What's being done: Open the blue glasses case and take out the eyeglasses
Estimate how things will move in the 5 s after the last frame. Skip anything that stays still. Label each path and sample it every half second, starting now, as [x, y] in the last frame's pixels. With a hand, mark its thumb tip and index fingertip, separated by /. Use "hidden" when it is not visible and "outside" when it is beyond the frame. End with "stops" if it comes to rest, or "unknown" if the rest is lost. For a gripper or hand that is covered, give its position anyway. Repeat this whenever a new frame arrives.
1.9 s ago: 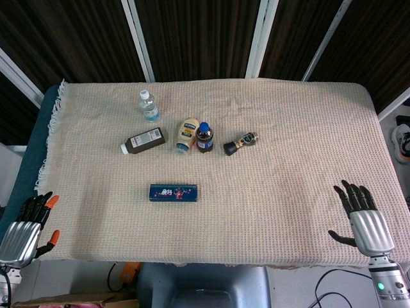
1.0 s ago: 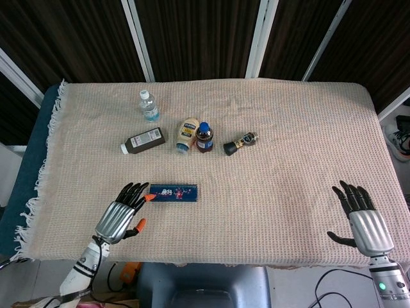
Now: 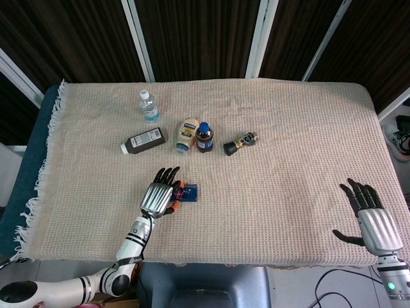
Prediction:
blue glasses case: [173, 193] [173, 193] [174, 192] [174, 187] [176, 183] [176, 183] [167, 187] [153, 203] [156, 222] stops
thin-framed eyeglasses: hidden hidden hidden [175, 192] [175, 192] [175, 192] [170, 195] [162, 205] [166, 220] stops
left robot hand: [177, 201]/[183, 185] [177, 200]/[183, 187] [178, 194]/[183, 186] [177, 178]/[182, 162] [172, 176]/[179, 167] [151, 191]/[158, 185] [142, 203]/[149, 201] [143, 230]/[152, 225] [154, 248]/[168, 242] [163, 251]/[177, 243] [173, 239]/[187, 232]
right robot hand: [333, 230]/[340, 184] [334, 231]/[341, 184] [334, 231]/[342, 184] [334, 232]/[341, 185] [331, 234]/[337, 187] [326, 236]/[331, 189] [326, 236]/[330, 189] [325, 237]/[328, 191] [326, 237]/[330, 191] stops

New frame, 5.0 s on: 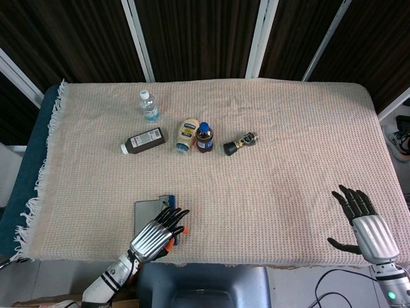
blue glasses case: [156, 222] [156, 222] [154, 223] [147, 229] [144, 234] [147, 236] stops
thin-framed eyeglasses: [166, 220] [166, 220] [164, 220] [154, 220] [145, 222] stops
left robot hand: [173, 239]/[187, 232] [179, 214]/[188, 210] [175, 199]/[179, 196] [150, 200]/[152, 196] [128, 208]/[130, 204] [126, 211]/[129, 206] [141, 218]/[148, 205] [147, 221]/[154, 208] stops

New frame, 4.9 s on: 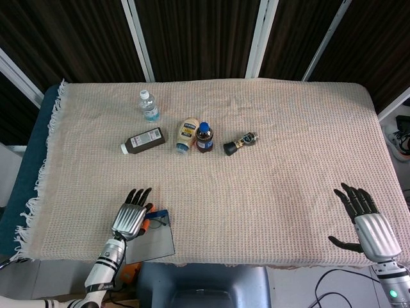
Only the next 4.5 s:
blue glasses case: [147, 237] [145, 237] [145, 225] [141, 207] [138, 195] [136, 191] [134, 180] [133, 175] [132, 172] [132, 172]
thin-framed eyeglasses: [145, 225] [145, 225] [144, 214] [139, 198] [135, 191] [132, 202] [132, 210] stops
left robot hand: [148, 219]/[153, 210] [149, 219]/[153, 210] [148, 209]/[152, 200] [142, 192]/[146, 183] [138, 180]/[141, 171] [135, 176]/[139, 167] [133, 164]/[135, 156] [133, 170]/[135, 152] [123, 185]/[125, 157] [82, 223]/[86, 190]
right robot hand: [329, 237]/[334, 189] [329, 237]/[334, 189] [329, 237]/[334, 190] [329, 237]/[335, 190] [330, 237]/[337, 189] [332, 237]/[339, 189] [334, 236]/[343, 188] [332, 237]/[339, 189] [328, 238]/[333, 191] [322, 241]/[324, 195]

